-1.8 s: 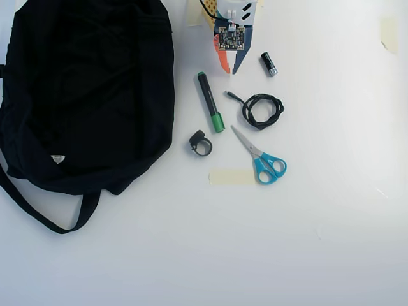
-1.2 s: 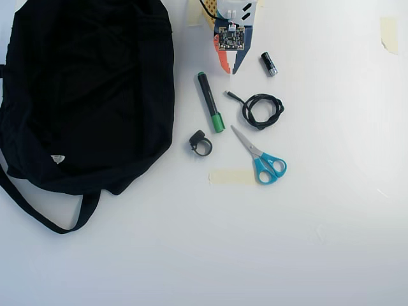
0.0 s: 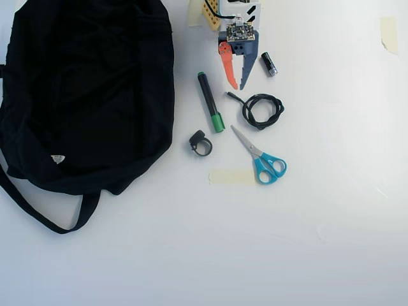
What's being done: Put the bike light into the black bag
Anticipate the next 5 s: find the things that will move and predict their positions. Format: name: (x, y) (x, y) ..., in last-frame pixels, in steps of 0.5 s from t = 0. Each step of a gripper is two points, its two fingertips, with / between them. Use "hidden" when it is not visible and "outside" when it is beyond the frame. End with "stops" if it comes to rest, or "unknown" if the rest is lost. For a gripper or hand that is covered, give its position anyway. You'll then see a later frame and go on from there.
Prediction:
gripper: (238, 93)/(238, 93) (263, 128)/(263, 128) (246, 204)/(246, 204) (245, 205)/(245, 205) (242, 190)/(242, 190) (239, 136)/(239, 136) (231, 129)/(231, 129) (222, 135)/(222, 135) (213, 148)/(218, 140) (207, 161)/(212, 152) (207, 164)/(213, 155)

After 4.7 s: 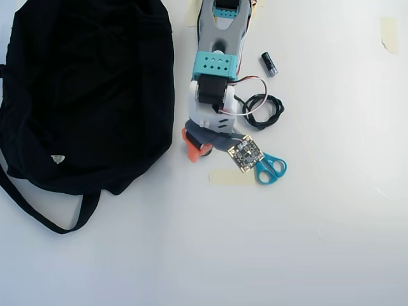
black bike light with ring strap: (201, 143) (201, 143) hidden hidden hidden hidden hidden hidden (248, 96) (257, 60) (227, 45)
gripper: (206, 164)/(212, 155) (207, 162)/(212, 153) (196, 158)/(202, 149) (198, 157)/(205, 146) (202, 155)/(209, 142) (201, 156)/(201, 155) (198, 159)/(198, 158) (215, 161)/(215, 160) (227, 130)/(227, 130) (236, 88)/(236, 87) (255, 69)/(255, 68)

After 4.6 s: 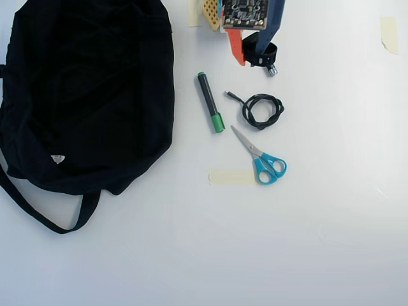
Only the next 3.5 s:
black bike light with ring strap: (259, 51) (219, 43) (179, 35) (139, 27) (122, 44) (106, 62) (103, 65) (103, 65)
gripper: (242, 81)/(243, 80) (255, 69)/(255, 68) (184, 70)/(185, 70) (102, 27)/(103, 28) (68, 38)/(81, 46) (175, 15)/(175, 15) (224, 57)/(224, 57) (225, 73)/(225, 73)

